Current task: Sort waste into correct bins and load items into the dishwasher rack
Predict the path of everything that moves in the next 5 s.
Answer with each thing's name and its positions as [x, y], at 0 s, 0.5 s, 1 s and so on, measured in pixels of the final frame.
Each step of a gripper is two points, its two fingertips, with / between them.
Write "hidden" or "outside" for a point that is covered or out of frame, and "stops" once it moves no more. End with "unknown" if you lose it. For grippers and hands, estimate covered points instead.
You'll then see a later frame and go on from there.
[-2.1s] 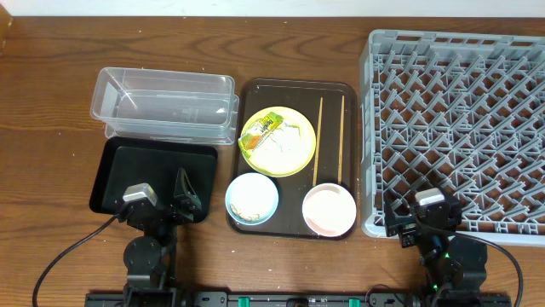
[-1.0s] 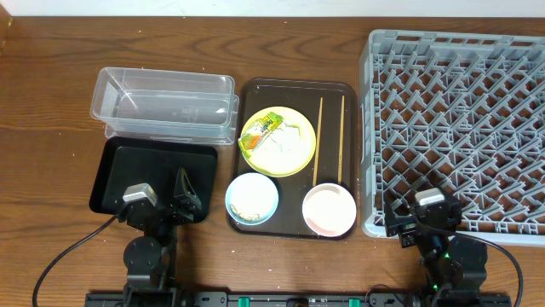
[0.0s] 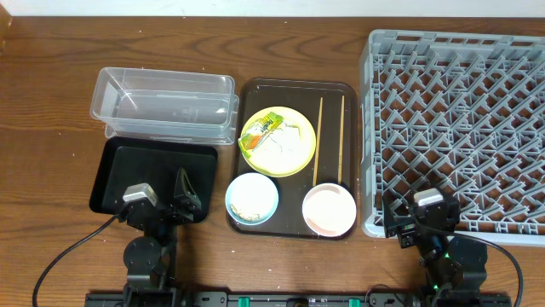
white cup: [329, 208] [329, 208] [329, 208] [329, 208] [329, 208] [329, 208] [329, 208] [329, 208] [317, 194] [298, 174] [289, 164]
robot's left gripper: [142, 179]/[181, 170] [142, 179]/[181, 170] [142, 179]/[181, 170] [142, 179]/[181, 170] [142, 179]/[181, 170] [148, 179]/[185, 170] [168, 168]/[205, 164] [249, 179]/[285, 181] [301, 199]/[316, 205] [303, 175]/[304, 176] [267, 158]/[267, 158]
robot's right gripper: [384, 197]/[429, 184] [381, 202]/[427, 185] [377, 179]/[418, 165] [326, 208]/[354, 197] [333, 202]/[360, 198] [331, 197]/[360, 193] [332, 193]/[367, 188] [348, 184]/[384, 189] [356, 186]/[394, 193] [351, 183]/[390, 187] [291, 181]/[308, 153]

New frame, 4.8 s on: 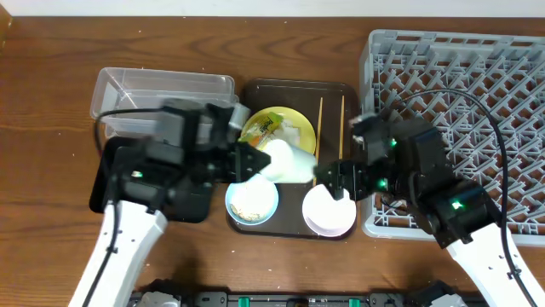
white cup: [289, 163] [289, 165] [289, 167] [290, 169] [399, 159] [453, 181] [444, 183] stops
robot's left gripper: [268, 157]/[268, 157] [271, 165]/[271, 165] [271, 167]/[271, 167] [271, 167]/[272, 168] [249, 175]/[266, 170] [240, 173]/[259, 168] [241, 177]/[261, 172] [243, 177]/[270, 179] [259, 143]/[285, 148] [268, 141]/[290, 147] [276, 149]/[286, 153]
robot's right gripper: [310, 171]/[339, 157] [284, 192]/[296, 161] [291, 188]/[299, 152] [296, 188]/[299, 163] [391, 167]/[414, 167] [452, 181]/[478, 195] [430, 157]/[466, 176] [379, 161]/[413, 159] [373, 165]/[412, 165] [375, 169]/[415, 170] [376, 170]/[416, 171]

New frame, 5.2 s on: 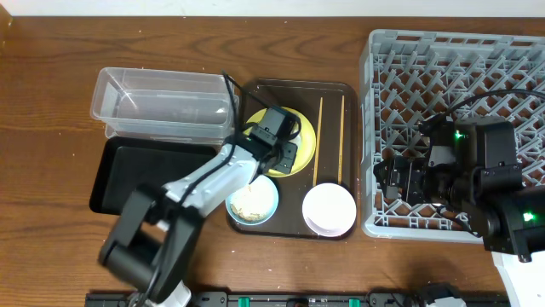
crumpled white napkin: [284, 140] [221, 77] hidden [198, 108] [198, 108] [198, 108] hidden hidden [198, 108] stops
green and orange snack wrapper: hidden [261, 135] hidden hidden hidden hidden hidden hidden [193, 109] stops
light blue bowl: [252, 199] [252, 199] [252, 199] [252, 199] [252, 199] [252, 199] [252, 199] [252, 199] [252, 198] [250, 193] [199, 174]
rice and food scraps: [250, 203] [250, 203] [250, 203] [250, 203] [250, 203] [250, 203] [250, 203] [250, 203] [249, 202] [247, 198] [192, 182]
robot's left gripper: [282, 150]/[283, 150] [203, 94]/[223, 93] [264, 111]/[290, 122] [264, 126]/[282, 135] [276, 133]/[276, 133] [254, 93]/[254, 93] [202, 95]/[225, 93] [244, 172]/[266, 173] [278, 199]/[282, 200] [274, 187]/[275, 187] [208, 160]/[209, 160]

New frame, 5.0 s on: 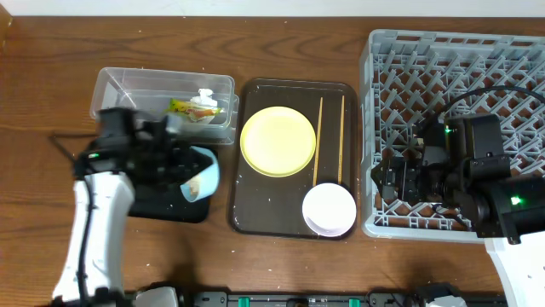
light blue bowl: [199, 174] [183, 157] [185, 159] [187, 160] [230, 176] [262, 194] [270, 202] stops
rice and food scraps: [192, 182] [166, 187] [168, 184] stops
robot's left gripper: [208, 160]/[209, 160] [179, 144]/[179, 143] [180, 146]/[180, 145] [179, 144]/[179, 144] [231, 162]/[231, 161] [287, 191]/[287, 191] [270, 192]/[290, 195] [217, 146]/[259, 152] [194, 152]/[242, 157] [131, 160]/[178, 155] [140, 179]/[184, 178]

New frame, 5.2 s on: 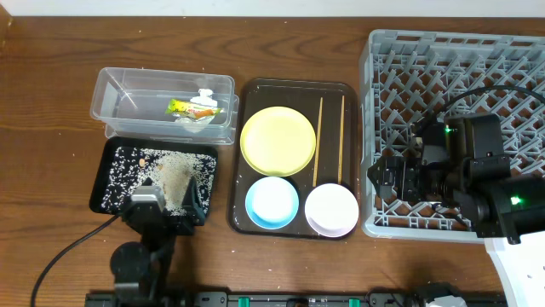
light blue bowl: [272, 203] [272, 203] [272, 203] [272, 203] [271, 203] [349, 145] [433, 92] [449, 109] [465, 126] [459, 128] [458, 128]
robot's right gripper: [370, 173]/[414, 174] [370, 173]/[414, 174] [367, 162]/[411, 164] [290, 196]/[317, 186] [288, 195]/[298, 191] [329, 154]/[329, 154] [518, 107]/[518, 107] [524, 123]/[524, 123] [464, 115]/[489, 116] [353, 140]/[385, 132] [328, 192]/[345, 182]

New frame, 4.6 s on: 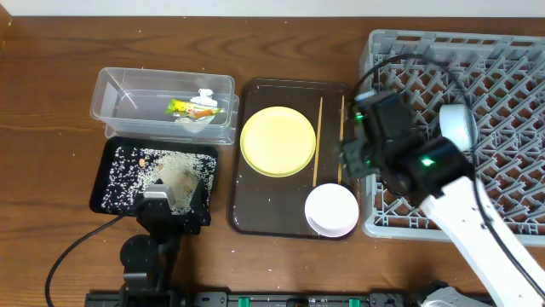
pink bowl: [331, 210] [331, 210] [320, 193] [417, 90] [481, 107] [518, 121] [486, 120] stops
yellow plate: [278, 142] [278, 142] [278, 142] [278, 142] [278, 142] [278, 142] [278, 142] [278, 142] [278, 142] [259, 170] [256, 182]
robot's right gripper: [340, 153]/[372, 142] [329, 194]/[345, 185] [344, 179]/[344, 179] [464, 105]/[464, 105] outside [518, 126]/[532, 127] [439, 92]/[474, 94] [307, 154]/[325, 153] [291, 174]/[308, 179] [304, 181]/[304, 181] [290, 165]/[314, 167]

